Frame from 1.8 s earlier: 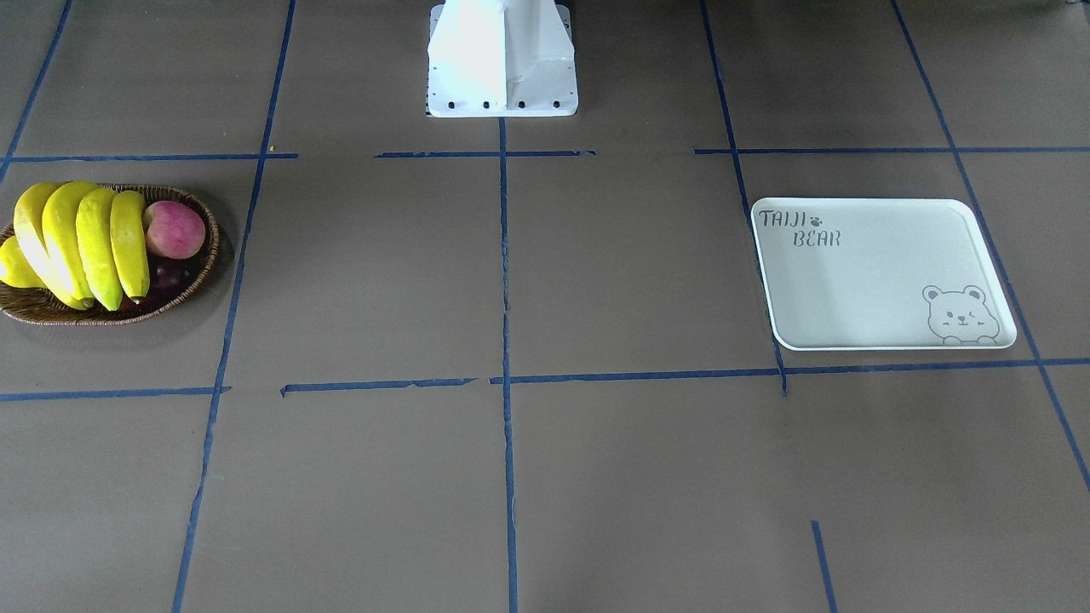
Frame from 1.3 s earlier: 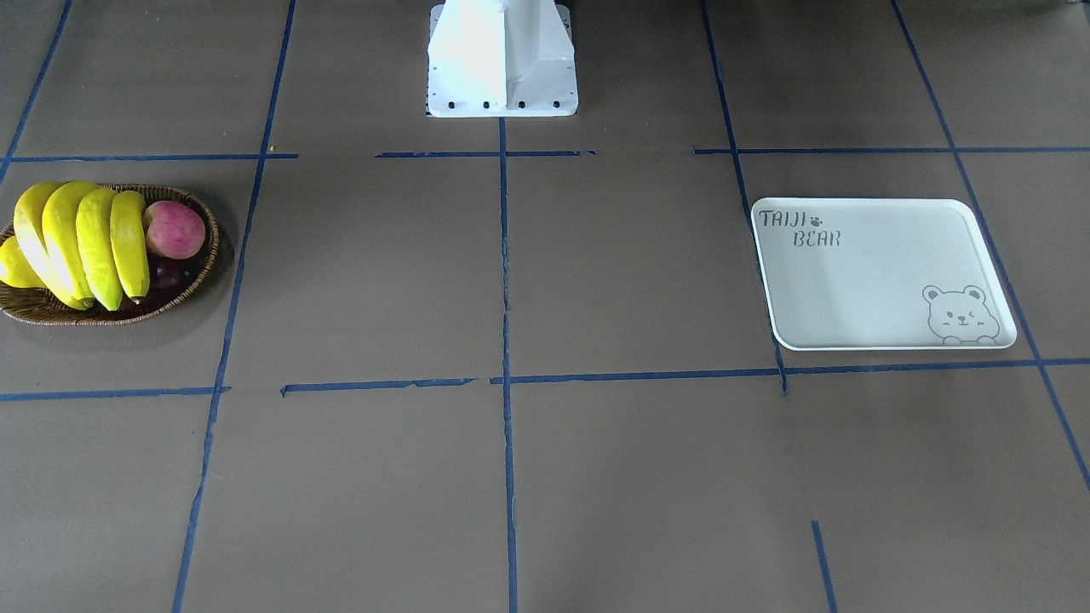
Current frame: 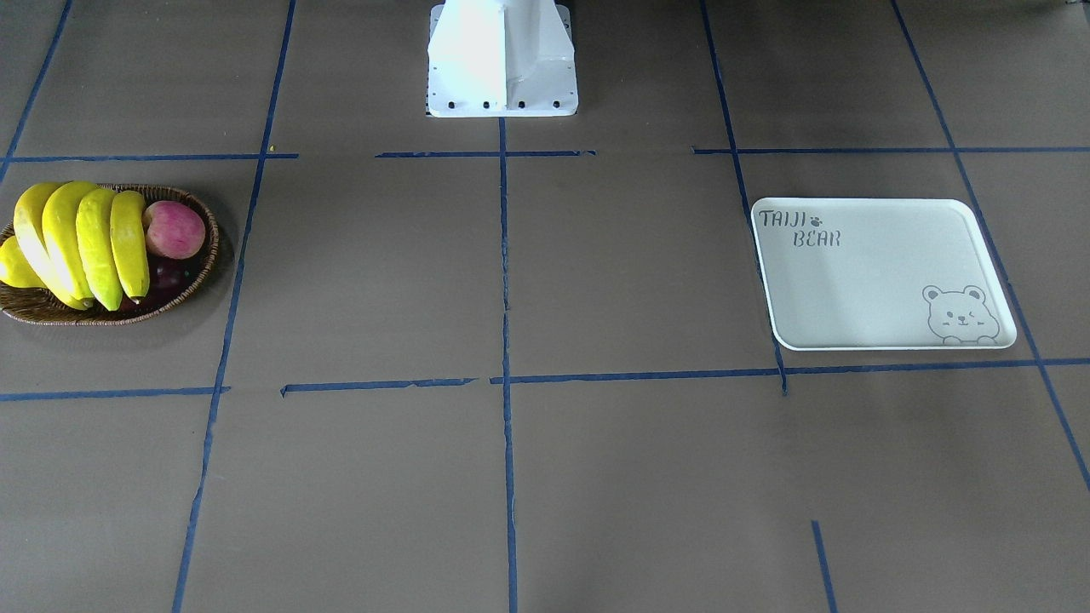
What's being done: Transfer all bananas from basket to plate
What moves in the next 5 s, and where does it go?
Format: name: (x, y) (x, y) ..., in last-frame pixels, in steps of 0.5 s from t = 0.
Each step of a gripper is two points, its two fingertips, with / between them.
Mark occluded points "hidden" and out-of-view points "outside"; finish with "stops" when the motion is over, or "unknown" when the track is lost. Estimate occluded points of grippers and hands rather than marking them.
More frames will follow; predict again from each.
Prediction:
robot's right gripper: outside outside outside (49, 209)/outside (120, 205)/(52, 215) (150, 208)/(92, 218) (154, 210)/(111, 218) (147, 213)/(104, 220) stops

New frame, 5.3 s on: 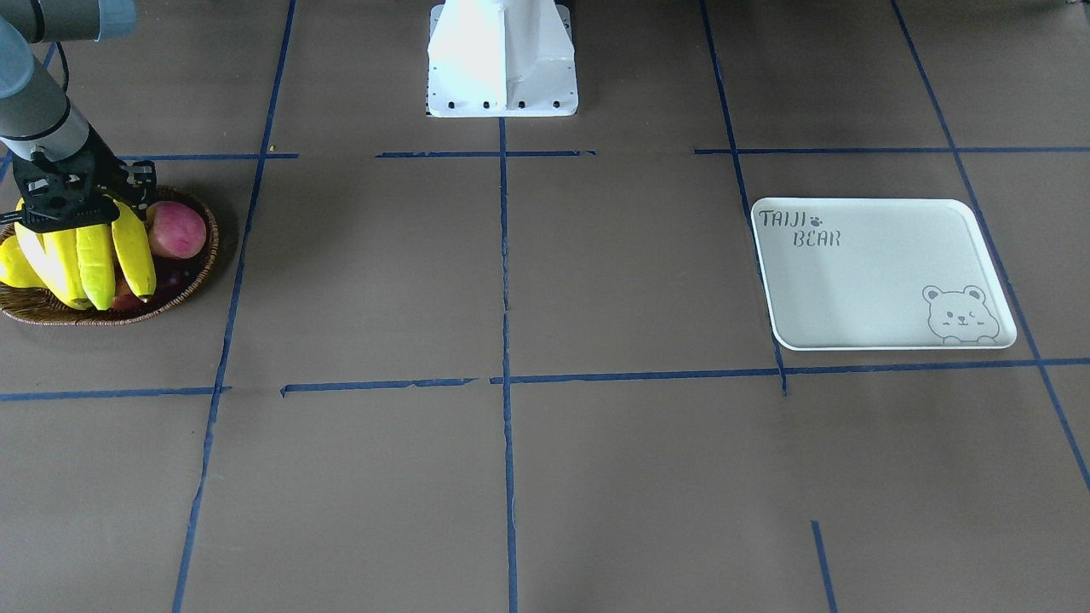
yellow banana: (133, 242) (151, 211) (169, 180) (254, 160) (402, 152) (444, 137) (486, 122) (506, 116) (508, 116) (568, 139) (666, 177)
robot's left gripper: outside outside outside outside (977, 233)/(938, 223) (741, 195)/(699, 181) (581, 148)/(531, 126) (523, 135)/(472, 112) (507, 134)/(468, 116) (497, 134)/(479, 127) (553, 175)/(535, 171)
robot's right gripper: (142, 215)/(114, 220) (120, 191)/(91, 196) (126, 123)/(96, 132) (263, 138)/(237, 147) (416, 116)/(395, 129) (496, 86)/(476, 101) (509, 84)/(488, 100) (515, 78)/(494, 94) (514, 76)/(494, 93) (513, 72)/(488, 93) (499, 37)/(446, 83)

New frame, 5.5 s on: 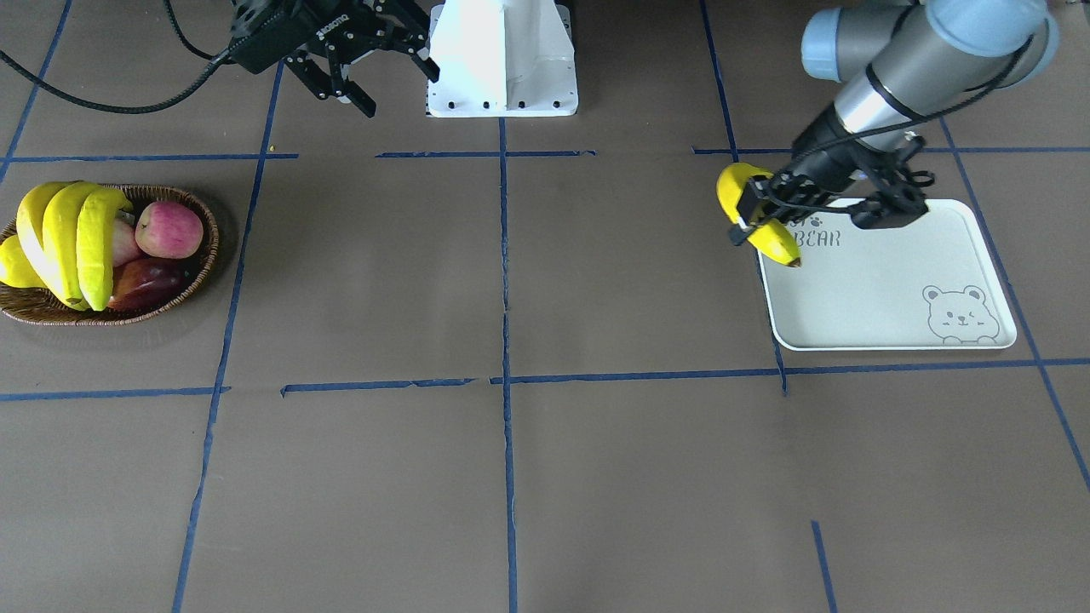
yellow banana: (756, 213) (857, 234) (919, 243) (952, 255) (951, 270) stops
robot's left gripper: (739, 238)/(722, 239) (905, 262)/(888, 267) (951, 268)/(934, 274) (965, 269)/(931, 280) (978, 266)/(928, 282) (957, 260)/(907, 274) (885, 254)/(840, 269) (871, 250)/(826, 265) stops
robot's right gripper: (439, 76)/(381, 109) (372, 135)/(307, 150) (362, 145)/(296, 158) (360, 146)/(293, 159) (316, 153)/(245, 164) (191, 153)/(114, 162) (128, 188)/(55, 194) (121, 208)/(55, 211) (131, 208)/(75, 212) (135, 209)/(79, 213) (127, 212)/(90, 214)

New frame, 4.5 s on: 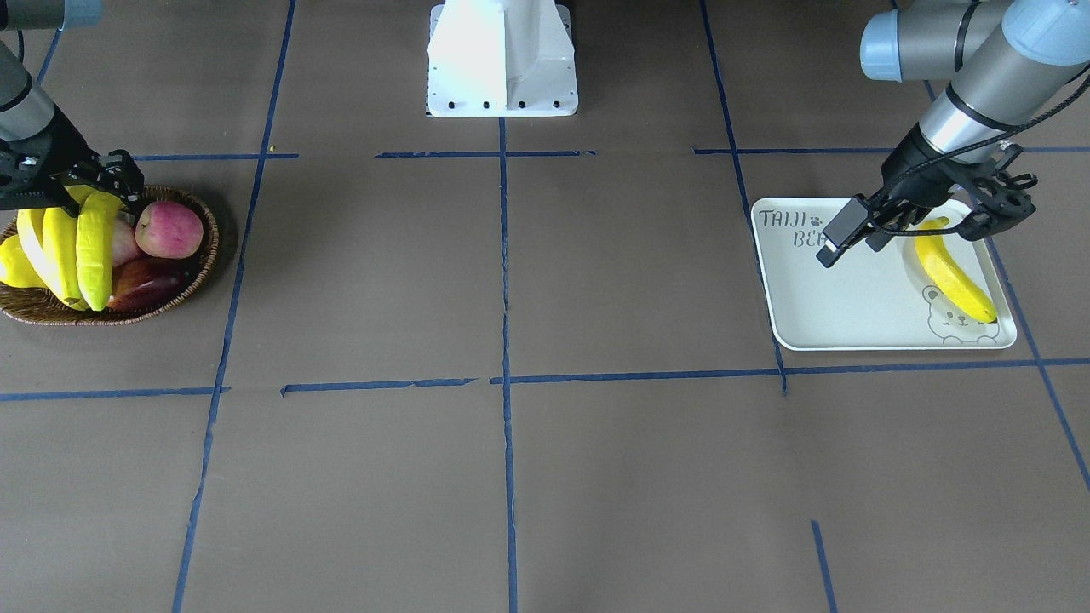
greenish-yellow banana: (97, 247) (99, 248) (100, 244) (101, 238) (102, 233) (118, 219) (214, 196) (346, 169) (478, 141) (496, 137) (498, 135)
robot's left gripper: (869, 249)/(824, 263) (868, 249)/(823, 263) (859, 249)/(813, 263) (859, 249)/(813, 263) (858, 249)/(812, 262) (849, 249)/(803, 261) (770, 243)/(725, 253) (681, 206)/(639, 201) (569, 160)/(520, 146) (528, 153)/(479, 138) (505, 152)/(460, 138)
robot's right gripper: (135, 209)/(79, 213) (128, 212)/(89, 214) (124, 213)/(92, 215) (121, 214)/(96, 216) (121, 199)/(95, 202) (150, 177)/(123, 183) (326, 167)/(303, 175) (461, 127)/(438, 137) (500, 97)/(478, 111) stops

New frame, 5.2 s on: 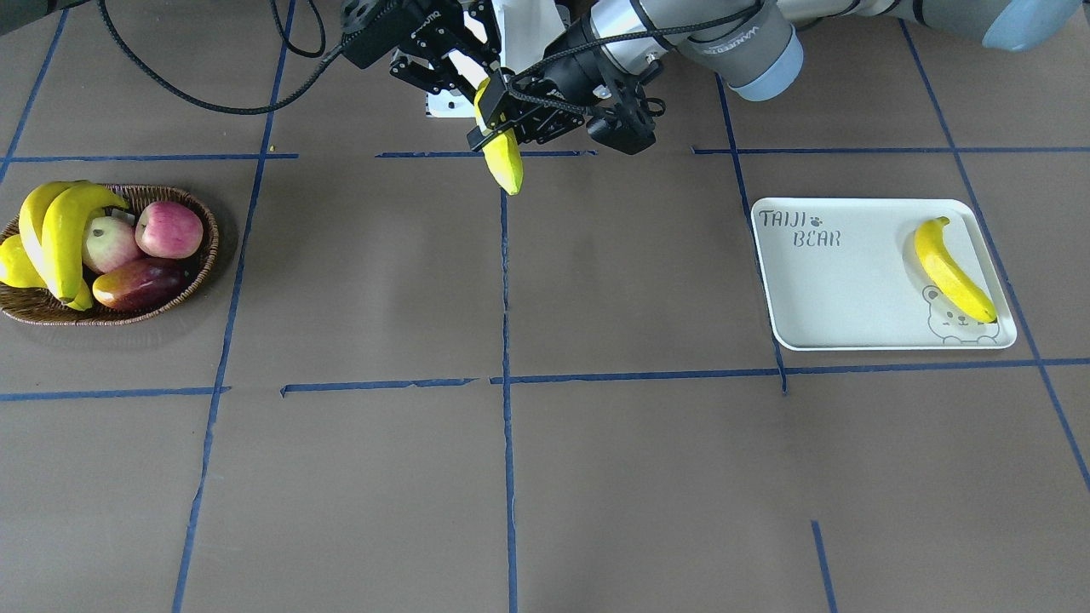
greenish-yellow banana: (499, 134) (528, 154) (611, 183) (730, 218) (849, 254) (908, 273) (911, 278) stops
robot's left gripper: (491, 153)/(468, 146) (502, 166)/(484, 162) (660, 234)/(644, 236) (842, 268)/(827, 274) (894, 288)/(879, 297) (924, 292)/(908, 301) (940, 284)/(896, 306) (912, 260)/(863, 279) (839, 239)/(790, 256) (796, 234)/(749, 249) (789, 236)/(741, 251)
robot's right gripper: (506, 90)/(484, 104) (514, 63)/(459, 100) (498, 70)/(438, 107) (448, 99)/(383, 125) (431, 110)/(366, 133) (428, 113)/(362, 136) (403, 127)/(336, 146) (312, 147)/(236, 160) (119, 142)/(37, 154) (69, 153)/outside (86, 188)/(24, 192)

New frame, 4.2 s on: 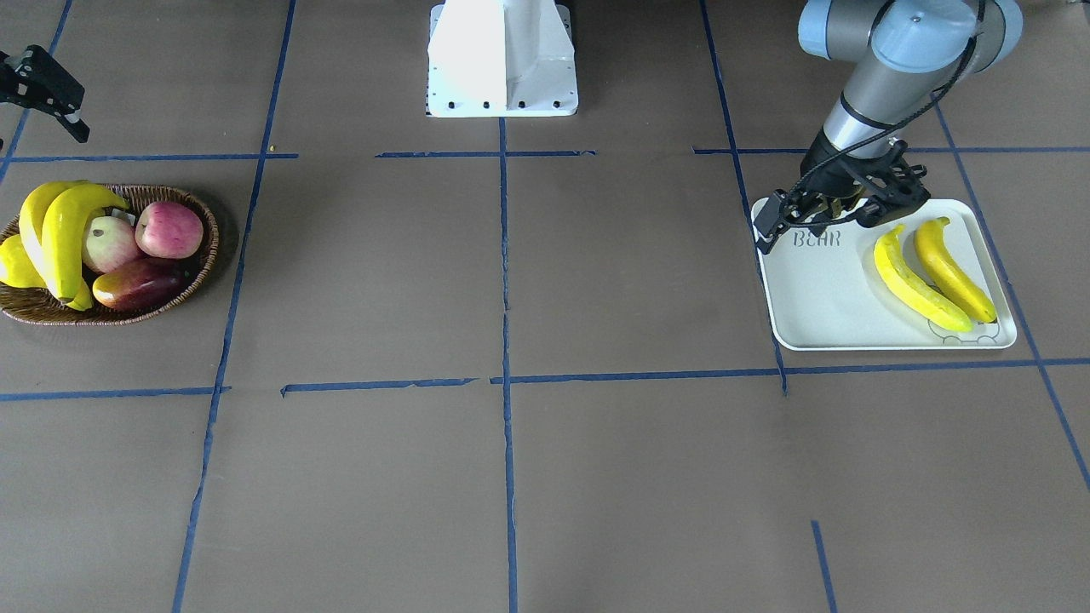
thick yellow banana: (66, 235) (66, 235) (66, 235) (66, 235) (67, 235) (68, 235) (73, 231) (77, 228) (144, 224) (235, 220) (326, 217)
robot's left gripper: (812, 235)/(764, 251) (794, 234)/(746, 250) (787, 236)/(739, 251) (782, 236)/(734, 251) (782, 236)/(734, 251) (780, 236)/(732, 250) (780, 235)/(732, 250) (779, 235)/(731, 249) (779, 235)/(731, 249) (773, 234)/(724, 247) (699, 225)/(652, 232)
robot's right gripper: (83, 138)/(4, 149) (70, 172)/(7, 180) (95, 191)/(33, 194) (102, 192)/(45, 194) (105, 196)/(59, 198) (101, 202)/(55, 203) (97, 206)/(67, 206) (99, 203)/(73, 204) (109, 164)/(83, 169) (147, 167)/(121, 176) (325, 184)/(301, 195)

